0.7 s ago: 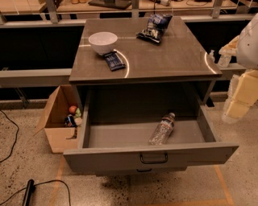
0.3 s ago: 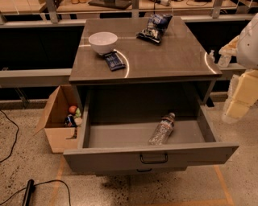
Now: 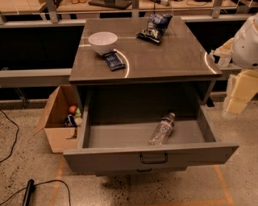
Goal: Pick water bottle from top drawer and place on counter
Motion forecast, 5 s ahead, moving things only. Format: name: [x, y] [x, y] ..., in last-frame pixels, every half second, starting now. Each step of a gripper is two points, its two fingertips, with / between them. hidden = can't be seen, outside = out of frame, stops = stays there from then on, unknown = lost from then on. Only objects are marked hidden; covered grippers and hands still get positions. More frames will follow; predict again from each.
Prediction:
robot gripper with yellow fingers: [214, 54]/[228, 117] [204, 54]/[232, 110] [197, 60]/[237, 111] [192, 66]/[242, 115] [188, 67]/[241, 115] [177, 83]/[230, 118] [167, 94]/[219, 121] [159, 101]/[209, 124] [154, 107]/[200, 129] [148, 111]/[194, 133] [145, 115]/[189, 135]

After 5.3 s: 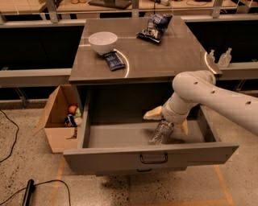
clear plastic water bottle: [162, 130] [163, 130] [163, 130] [167, 123] [176, 112] [189, 98] [192, 80] [183, 70] [174, 62] [168, 57] [166, 56]
robot gripper with yellow fingers: [144, 117]/[186, 136] [149, 122]/[178, 136] [154, 128]/[171, 136] [159, 118]/[175, 126] [170, 106]/[186, 115] [182, 92]/[199, 103] [185, 74]/[202, 86] [177, 63]/[193, 75] [170, 56]/[184, 67] [163, 50]/[177, 60] [156, 46]/[177, 61]

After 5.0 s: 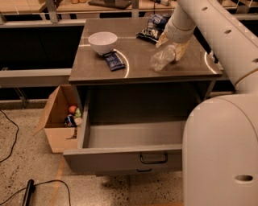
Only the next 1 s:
robot gripper with yellow fingers: [156, 46]/[177, 61] [152, 36]/[191, 61] [160, 31]/[204, 56]

